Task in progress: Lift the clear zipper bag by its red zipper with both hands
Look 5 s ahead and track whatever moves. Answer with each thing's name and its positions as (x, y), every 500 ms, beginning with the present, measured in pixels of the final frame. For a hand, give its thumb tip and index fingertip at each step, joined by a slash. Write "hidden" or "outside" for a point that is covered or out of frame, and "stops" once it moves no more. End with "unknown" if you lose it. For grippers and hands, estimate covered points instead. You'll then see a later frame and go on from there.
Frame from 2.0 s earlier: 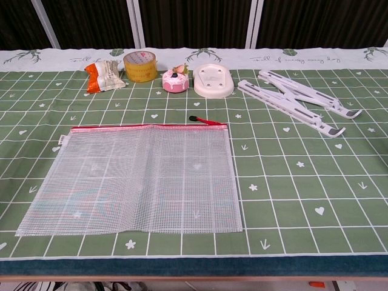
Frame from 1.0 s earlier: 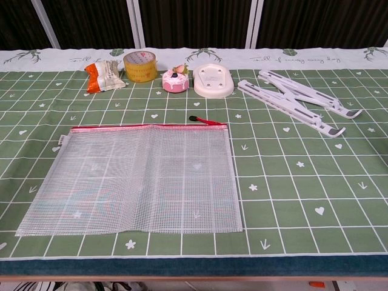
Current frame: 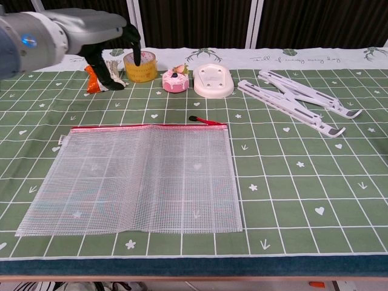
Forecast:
clear zipper bag: (139, 178) (139, 178) (139, 178) (139, 178) (139, 178) (139, 178) (139, 178) (148, 173) (181, 158) (195, 150) (207, 144)
left robot hand: (123, 87)/(138, 64) (163, 98)/(174, 82) (185, 118)/(193, 105) (194, 126)/(201, 116) (198, 126)/(205, 119) (197, 127)/(203, 120) (203, 117)/(209, 112) (225, 82)/(230, 78) (250, 47)/(256, 41) (263, 32)/(270, 24) (273, 21)/(279, 13)
right robot hand: outside outside outside outside outside outside outside outside outside (360, 57)/(355, 41) (298, 70)/(311, 57)

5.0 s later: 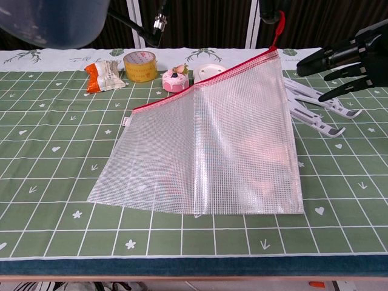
clear zipper bag: (207, 144) (210, 141) (211, 141) (210, 140) (211, 138) (213, 131) (223, 120) (246, 113) (257, 96) (242, 72) (232, 62)
left robot hand: (273, 21)/(279, 13) (272, 16)/(279, 8) (271, 14)/(278, 7) (270, 14)/(277, 6) (268, 13)/(275, 5) (252, 16)/(259, 9) (226, 16)/(234, 8) (218, 24)/(227, 15) (198, 23)/(206, 15) (160, 13)/(168, 5) (122, 5)/(130, 0)
right robot hand: (298, 70)/(311, 57) (278, 65)/(290, 56) (267, 59)/(278, 54) (265, 52)/(273, 49) (267, 49)/(273, 47) (270, 39)/(276, 38) (272, 16)/(278, 18) (275, 5)/(281, 5) (289, 0)/(295, 0) (306, 0)/(312, 0) (326, 0)/(331, 0)

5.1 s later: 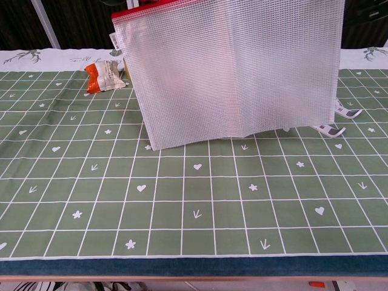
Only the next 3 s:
clear zipper bag: (230, 61) (241, 53) (242, 57) (243, 63) (247, 103) (242, 119) (242, 119)
left robot hand: (115, 4)/(123, 0) (86, 3)/(95, 0) (82, 9)/(90, 1) (84, 13)/(90, 0) (70, 32)/(63, 1) (38, 44)/(12, 3) outside
right robot hand: (330, 0)/(335, 0) (346, 0)/(350, 0) (345, 0)/(350, 0) (337, 1)/(345, 0) (326, 6)/(346, 0) outside outside

